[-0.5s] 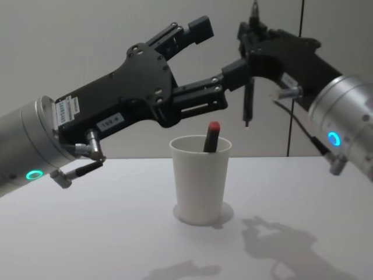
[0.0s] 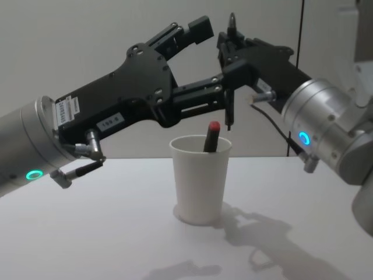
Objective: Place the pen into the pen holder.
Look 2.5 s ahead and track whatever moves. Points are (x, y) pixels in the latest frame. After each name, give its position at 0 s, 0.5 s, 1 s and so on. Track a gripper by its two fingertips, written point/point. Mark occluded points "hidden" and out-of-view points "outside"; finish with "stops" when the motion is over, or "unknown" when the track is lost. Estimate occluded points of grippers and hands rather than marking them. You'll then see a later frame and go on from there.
black pen: (231, 71) (209, 85) (187, 120) (186, 128) stops
black marker with red end: (206, 170) (206, 170) (194, 169) (191, 169) stops
right gripper: (223, 40)/(236, 38) (203, 50)/(223, 45) (184, 54)/(224, 43) (176, 55)/(231, 38) stops

